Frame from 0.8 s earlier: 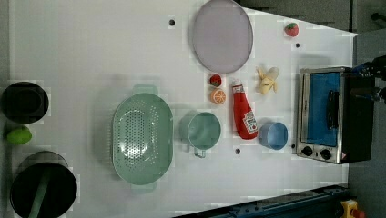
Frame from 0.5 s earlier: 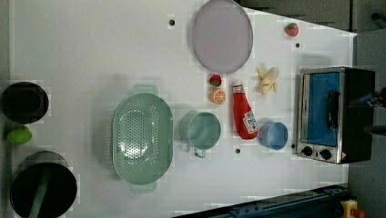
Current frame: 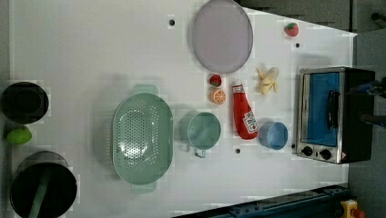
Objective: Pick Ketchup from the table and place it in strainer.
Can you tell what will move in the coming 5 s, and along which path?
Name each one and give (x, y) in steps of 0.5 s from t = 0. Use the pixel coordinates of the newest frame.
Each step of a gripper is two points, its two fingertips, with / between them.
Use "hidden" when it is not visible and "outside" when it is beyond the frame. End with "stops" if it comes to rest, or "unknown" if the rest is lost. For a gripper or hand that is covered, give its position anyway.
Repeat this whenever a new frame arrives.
red ketchup bottle: (244, 113) (244, 113) (244, 113) (244, 113) (244, 113) (244, 110) (256, 113) (271, 105) (256, 104) (185, 132) (145, 143)
black robot gripper: (347, 92)/(359, 118) (288, 108)/(308, 122) (266, 120)/(284, 120) (249, 119)/(267, 120) (238, 121)/(255, 122) (237, 119)/(253, 120) (250, 122)/(266, 123) (263, 116)/(280, 117) (244, 119)/(264, 121) (173, 147)/(193, 149) (132, 153)/(152, 154)

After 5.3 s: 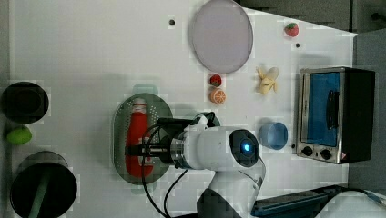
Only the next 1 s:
black robot gripper: (126, 151)/(146, 151) (157, 132)/(184, 139) (239, 114)/(264, 132)

